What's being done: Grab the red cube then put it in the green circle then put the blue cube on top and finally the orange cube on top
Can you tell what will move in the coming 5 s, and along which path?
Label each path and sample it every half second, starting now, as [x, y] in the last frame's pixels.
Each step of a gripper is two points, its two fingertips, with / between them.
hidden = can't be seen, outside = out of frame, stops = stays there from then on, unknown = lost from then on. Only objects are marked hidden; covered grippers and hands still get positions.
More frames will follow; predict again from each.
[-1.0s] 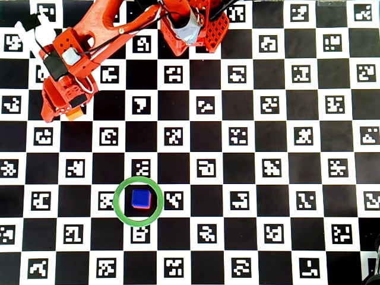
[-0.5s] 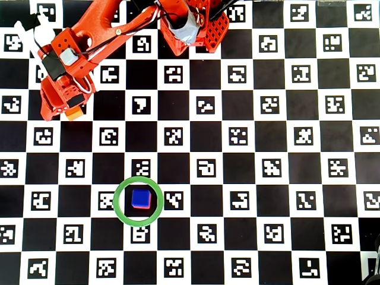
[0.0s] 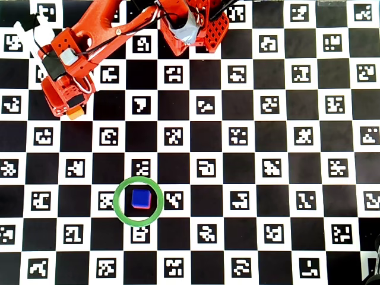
orange cube: [74, 109] [73, 110] [66, 111] [77, 130] hidden hidden hidden hidden hidden hidden hidden
red robot gripper: [67, 113]/[81, 105] [66, 115]/[81, 106] [59, 116]/[73, 106] [69, 139]/[82, 125] [96, 167]/[106, 150] [123, 190]/[129, 172] [140, 206]/[144, 186] [145, 211]/[148, 191] [141, 213]/[144, 192] [138, 214]/[143, 192] [136, 216]/[141, 192]

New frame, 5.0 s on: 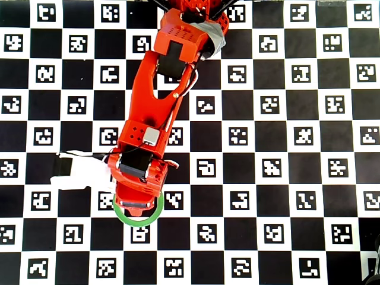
red robot gripper: [136, 216]/[141, 192] [133, 219]/[140, 191] [130, 222]/[138, 189] [131, 216]/[140, 182] [146, 173]/[152, 152] [161, 129]/[164, 121] [170, 118]/[164, 115] [187, 113]/[181, 111] [192, 111]/[185, 110] [193, 107]/[186, 107] [193, 107]/[186, 107]

